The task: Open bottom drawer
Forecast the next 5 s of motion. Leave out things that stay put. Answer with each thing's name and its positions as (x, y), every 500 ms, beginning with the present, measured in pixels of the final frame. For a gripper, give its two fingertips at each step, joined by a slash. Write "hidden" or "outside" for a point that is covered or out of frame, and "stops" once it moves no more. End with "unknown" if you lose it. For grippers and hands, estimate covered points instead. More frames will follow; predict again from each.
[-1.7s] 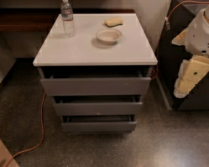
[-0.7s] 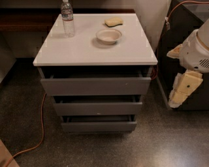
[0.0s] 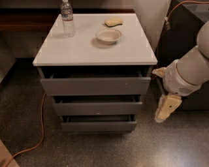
robot gripper: (153, 72)/(158, 121) (142, 84)/(149, 130) (139, 88)/(145, 133) (136, 92)/(143, 134) (131, 100)/(138, 138) (127, 105)/(134, 140) (121, 110)/(128, 143) (117, 115)/(124, 146) (115, 117)/(122, 148) (115, 120)/(121, 150) (114, 122)/(121, 150)

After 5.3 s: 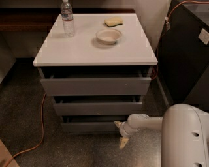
gray drawer: (99, 124) (99, 124) (99, 124) (99, 124) (99, 124) (99, 124) (99, 126) (98, 128) (98, 129) stops
robot gripper: (114, 122)/(121, 149) (114, 121)/(120, 146) (113, 119)/(118, 144) (113, 117)/(115, 141) (112, 117)/(113, 137) (112, 120)/(112, 134) (112, 123)/(112, 131) (111, 126)/(112, 135) (111, 129)/(112, 138) (110, 130)/(111, 139) (110, 131)/(111, 140)

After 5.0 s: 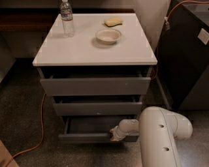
gray drawer: (98, 130) (98, 131) (99, 132) (99, 132) (99, 132) (99, 132) (99, 132) (99, 132) (99, 132) (99, 132) (99, 135)
robot gripper: (110, 131)/(111, 140) (109, 133)/(111, 142) (108, 130)/(110, 150) (108, 127)/(110, 147) (109, 128)/(109, 139) (110, 129)/(110, 131) (110, 129)/(111, 131) (110, 130)/(111, 132) (109, 131)/(110, 134) (108, 133)/(109, 135) (107, 137)/(108, 140)

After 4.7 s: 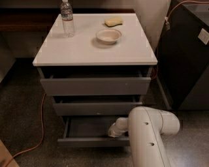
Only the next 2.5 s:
gray drawer: (99, 133) (99, 136) (99, 138) (99, 139) (99, 140) (99, 142)
robot gripper: (108, 133)/(109, 135) (106, 139)/(107, 142) (105, 143)/(106, 146) (105, 146)/(106, 148) (105, 148)/(106, 151) (106, 153)/(107, 155)

